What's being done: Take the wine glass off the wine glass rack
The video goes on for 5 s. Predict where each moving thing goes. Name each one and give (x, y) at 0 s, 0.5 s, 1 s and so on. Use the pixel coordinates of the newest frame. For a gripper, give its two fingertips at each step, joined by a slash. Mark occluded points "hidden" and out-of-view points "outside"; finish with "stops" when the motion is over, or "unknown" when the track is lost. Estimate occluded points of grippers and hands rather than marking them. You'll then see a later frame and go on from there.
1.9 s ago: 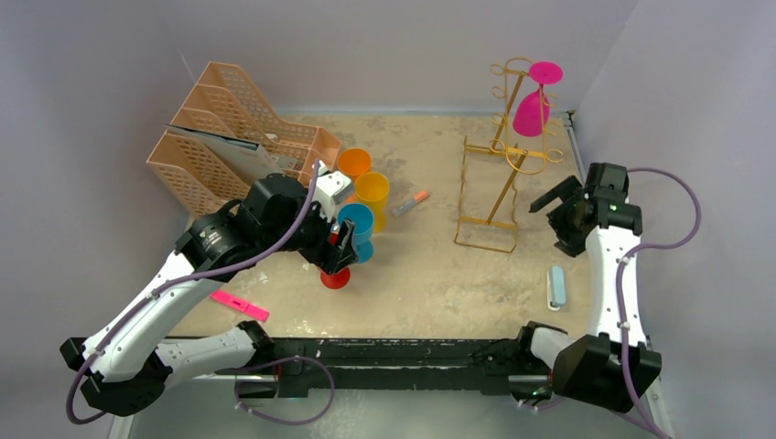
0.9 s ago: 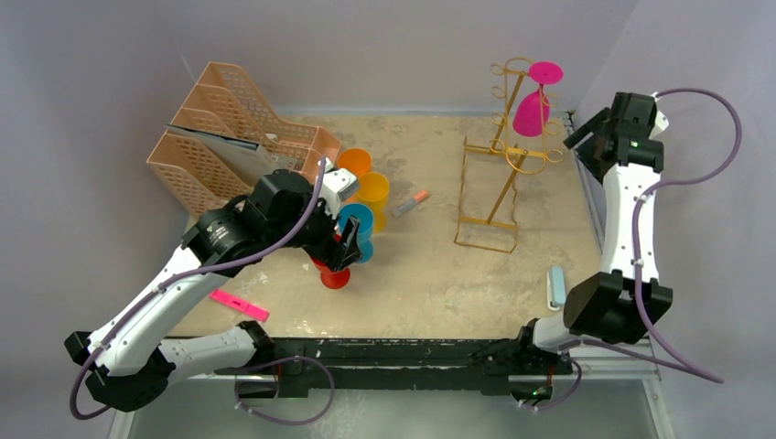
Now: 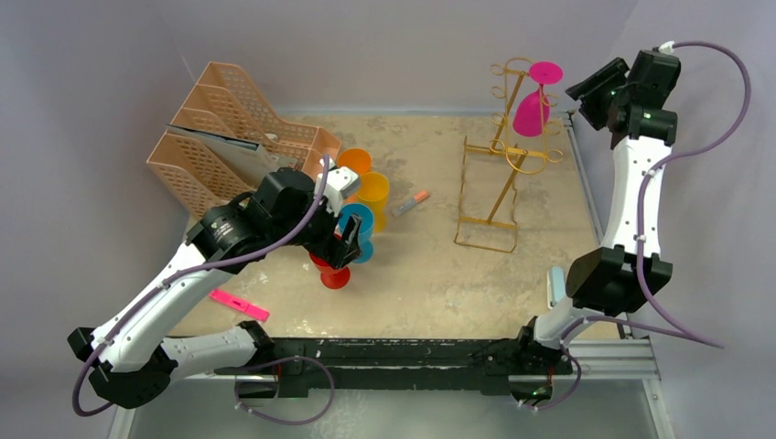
pink wine glass: (535, 105) (535, 105) (535, 105) (535, 105) (537, 107) (536, 103) (542, 104) (558, 100) (543, 103) (541, 105) (550, 104)
robot's left gripper: (336, 231)/(361, 252) (336, 230)/(360, 251) (336, 229)/(361, 250) (336, 229)/(361, 250) (337, 230)/(362, 250) (338, 230)/(363, 251) (341, 231)/(365, 251) (341, 231)/(366, 250) (332, 225)/(359, 244) (304, 214)/(339, 231) (310, 216)/(345, 234)
robot's right gripper: (571, 90)/(582, 107) (569, 72)/(576, 87) (561, 72)/(565, 82) (557, 74)/(559, 79) (555, 75)/(556, 79) (555, 77)/(557, 80) (557, 76)/(558, 78) stops

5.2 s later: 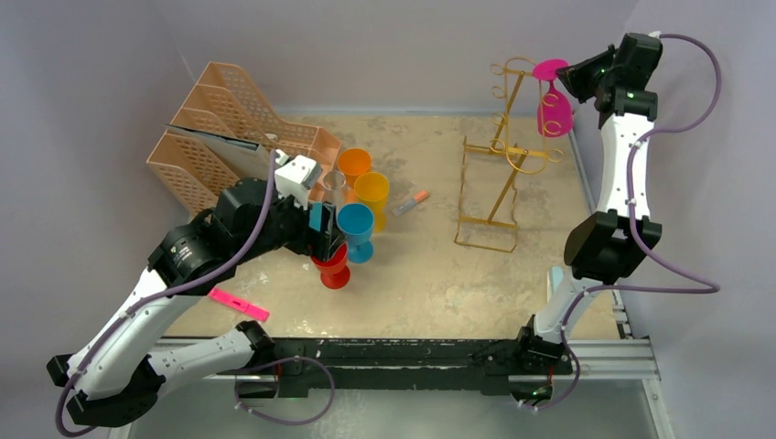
pink wine glass: (554, 103) (561, 105) (567, 104) (568, 102) (571, 102) (575, 107) (578, 121) (581, 147) (572, 181) (536, 212) (484, 240)
robot's left gripper: (312, 218)/(345, 235) (318, 222)/(351, 240) (324, 226)/(355, 245) (324, 226)/(356, 245) (324, 227)/(355, 246) (325, 227)/(355, 246) (323, 228)/(353, 247) (324, 229)/(354, 248) (327, 230)/(356, 250) (329, 225)/(358, 245) (357, 222)/(382, 242)
robot's right gripper: (559, 72)/(559, 72) (564, 74)/(564, 74) (562, 71)/(562, 71) (563, 71)/(563, 71) (561, 70)/(561, 70) (571, 73)/(571, 73) (574, 82)/(574, 82) (577, 117)/(577, 117) (573, 168)/(573, 168) (528, 188)/(528, 188) (486, 222)/(486, 222)

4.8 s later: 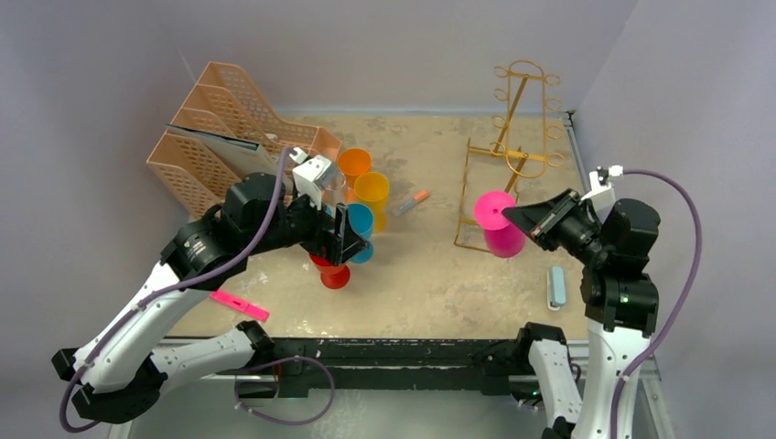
pink wine glass: (502, 228) (461, 249) (424, 262) (414, 250) (409, 249) (399, 239) (397, 232) (400, 229) (404, 230) (403, 239) (404, 245)
robot's left gripper: (340, 223)/(368, 243) (371, 226)/(393, 246) (387, 239)/(401, 258) (394, 253)/(403, 267) (396, 256)/(399, 259) (396, 258)/(397, 259) (400, 249)/(401, 250) (400, 248)/(400, 249) (401, 248)/(402, 249) (387, 239)/(398, 260) (361, 221)/(378, 240)
robot's right gripper: (506, 208)/(506, 208) (459, 242)/(459, 242) (418, 258)/(418, 258) (409, 250)/(409, 250) (408, 251)/(408, 251) (407, 252)/(409, 251) (405, 270)/(408, 266) (403, 261)/(404, 260) (405, 262)/(405, 262) (409, 279)/(409, 279) (419, 293)/(419, 293)

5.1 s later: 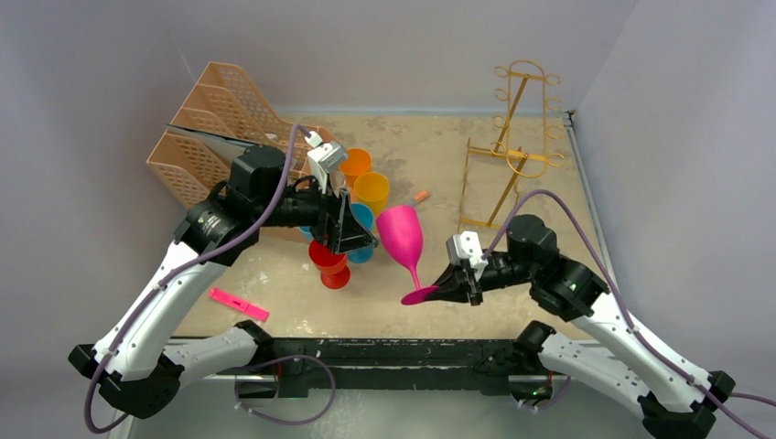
pink wine glass: (404, 246) (398, 262) (396, 267) (394, 263) (391, 262) (386, 261) (386, 261) (385, 259) (383, 251) stops
robot's left gripper: (361, 222)/(377, 240) (371, 220)/(383, 236) (382, 238)/(385, 250) (383, 243)/(383, 249) (381, 247)/(381, 252) (379, 253)/(378, 254) (378, 254)/(378, 255) (376, 255)/(375, 256) (374, 245)/(374, 246) (365, 231)/(365, 232) (386, 259)/(387, 260)
robot's right gripper: (422, 295)/(422, 295) (425, 309)/(425, 309) (424, 313)/(424, 313) (422, 305)/(422, 305) (417, 299)/(417, 299) (416, 296)/(416, 296) (416, 296)/(415, 291) (416, 296)/(415, 275) (414, 291)/(418, 258) (419, 283)/(434, 252) (445, 252)/(475, 236)

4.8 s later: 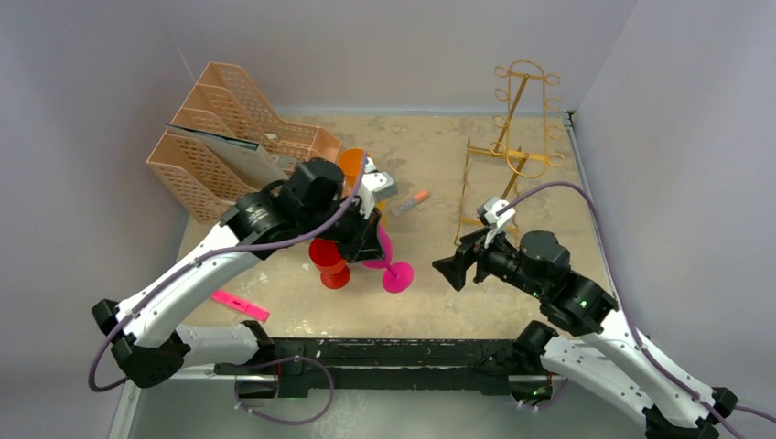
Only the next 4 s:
robot's left gripper: (384, 253)/(384, 254) (391, 260)/(392, 262) (394, 255)/(395, 257) (392, 252)/(393, 253) (390, 250)/(392, 252) (396, 258)/(397, 260) (394, 242)/(406, 259) (375, 215)/(399, 244) (312, 189)/(347, 205)
robot's right gripper: (433, 261)/(458, 239) (466, 252)/(502, 246) (487, 257)/(526, 257) (489, 262)/(529, 264) (490, 263)/(529, 266) (493, 264)/(533, 267) (494, 265)/(534, 269) (497, 260)/(532, 276) (533, 217)/(566, 241)

